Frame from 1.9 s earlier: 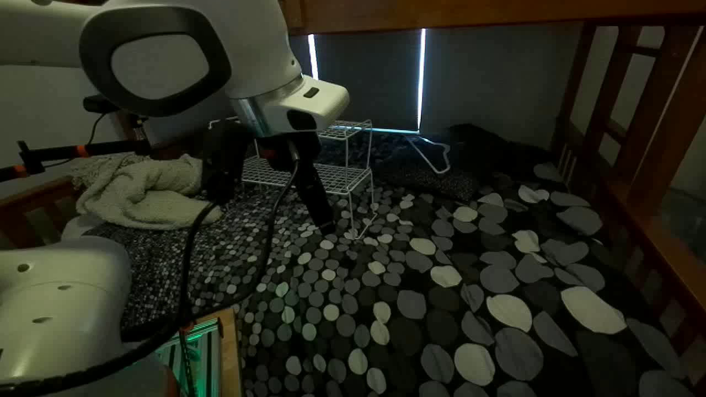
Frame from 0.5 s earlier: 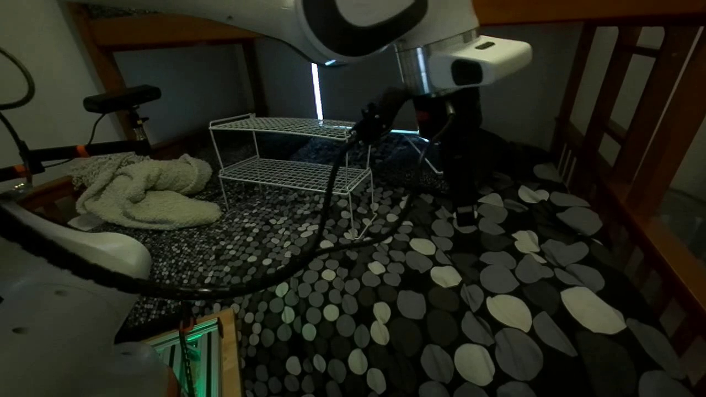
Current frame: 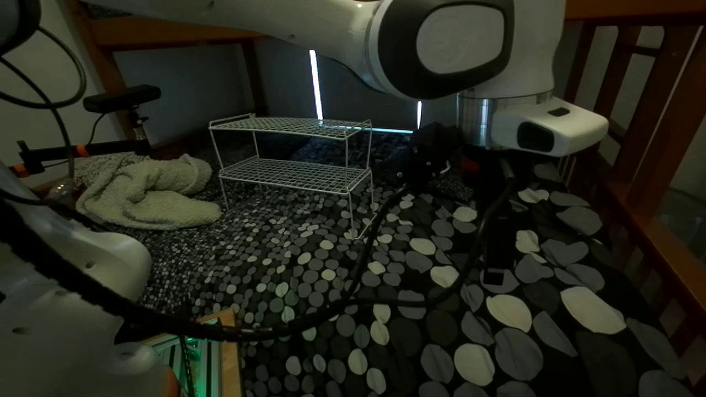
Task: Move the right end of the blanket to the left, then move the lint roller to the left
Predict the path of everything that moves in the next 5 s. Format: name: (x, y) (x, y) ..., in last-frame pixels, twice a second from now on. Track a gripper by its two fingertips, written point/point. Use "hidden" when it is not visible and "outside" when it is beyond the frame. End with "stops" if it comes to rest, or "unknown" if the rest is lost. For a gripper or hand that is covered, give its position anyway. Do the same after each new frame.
gripper: (494, 283)/(486, 242) (496, 281)/(488, 240) (566, 331)/(551, 280) (628, 380)/(607, 323) outside/(630, 345) outside/(644, 380) outside outside outside outside outside

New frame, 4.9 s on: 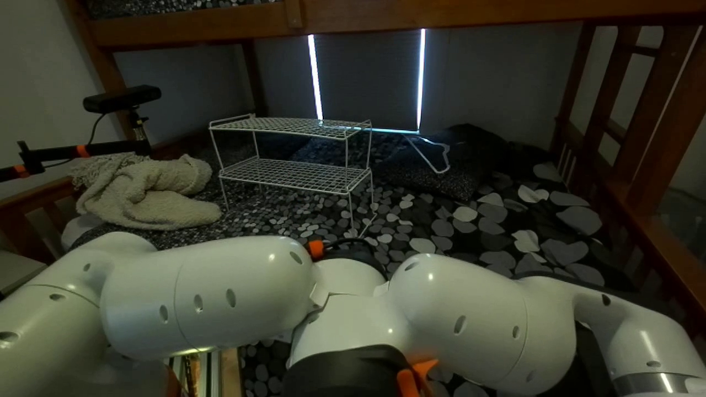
black and grey spotted blanket: (404, 280) (404, 280) (403, 279) (396, 278) (387, 275) (376, 273) (364, 270) (359, 268) (357, 267) (350, 265) (347, 264)
gripper: outside outside outside (560, 342)/(561, 342) (496, 320)/(496, 320) (463, 303)/(463, 303) (417, 288)/(417, 288) (406, 284)/(406, 284) (406, 281)/(405, 281) (380, 265)/(379, 265) (370, 259)/(370, 259)

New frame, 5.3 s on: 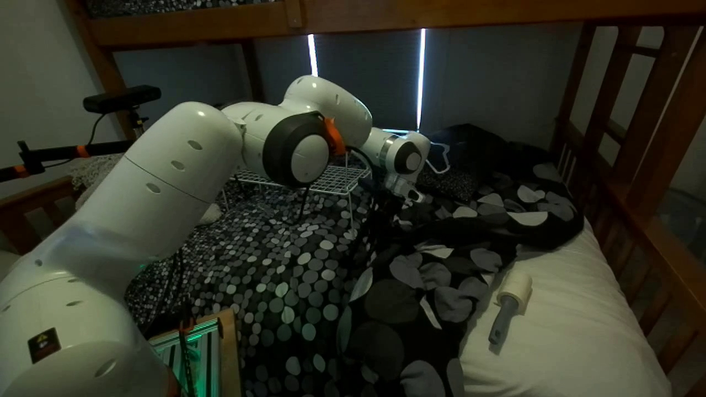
gripper: (374, 249)/(370, 245) (380, 213)/(370, 200) (425, 216)/(404, 209) (451, 221)/(425, 217) (481, 223)/(450, 221) (545, 241)/(501, 238) (558, 249)/(513, 246) (544, 275)/(500, 264) (541, 289)/(500, 276) (541, 292)/(502, 279) (536, 296)/(506, 285)

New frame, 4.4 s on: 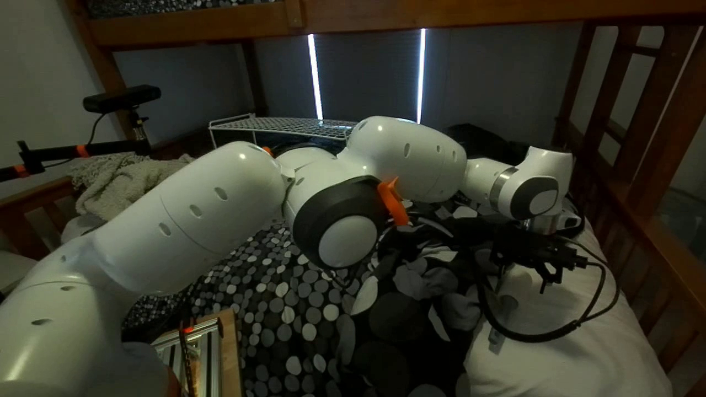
lint roller with grey handle: (511, 305) (511, 305) (511, 305) (511, 305) (506, 304) (506, 301) (514, 266) (490, 238) (458, 232) (439, 240) (421, 246)
gripper: (541, 292)/(502, 280) (538, 295)/(503, 283) (533, 294)/(515, 288) (540, 301)/(504, 287) (524, 302)/(496, 290) (522, 299)/(498, 289) (541, 266)/(515, 258) (507, 238)/(484, 230) (459, 233)/(440, 224) (445, 231)/(424, 221) (464, 218)/(436, 206)

